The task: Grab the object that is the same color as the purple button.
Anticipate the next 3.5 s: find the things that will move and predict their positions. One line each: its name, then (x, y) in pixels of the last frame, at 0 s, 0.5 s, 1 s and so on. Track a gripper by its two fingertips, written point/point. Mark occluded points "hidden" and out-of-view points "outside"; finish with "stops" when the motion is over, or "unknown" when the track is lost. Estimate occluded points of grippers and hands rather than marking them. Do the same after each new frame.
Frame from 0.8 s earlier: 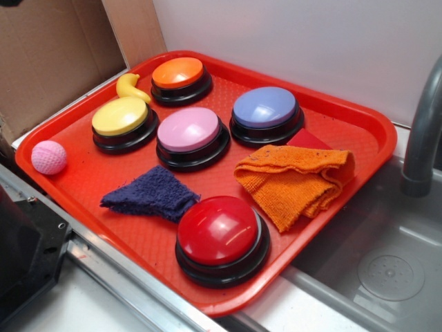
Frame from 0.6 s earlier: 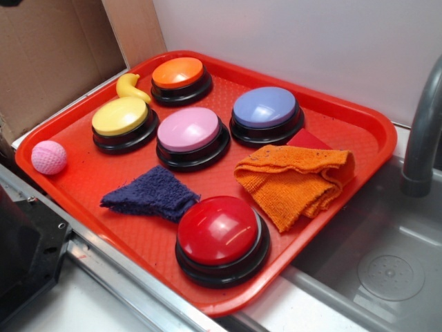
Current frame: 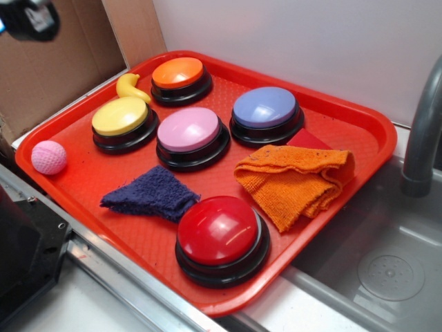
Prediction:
dark purple cloth: (153, 196) (153, 196) (153, 196) (153, 197) (153, 199) (149, 197) (139, 177) (113, 115)
robot's right gripper: (9, 33)/(51, 38) (66, 109)/(124, 103) (116, 160)/(176, 149) (138, 193)/(194, 180) (148, 207)/(202, 192) (151, 202)/(187, 192) (144, 169)/(171, 166) (122, 91)/(145, 96)

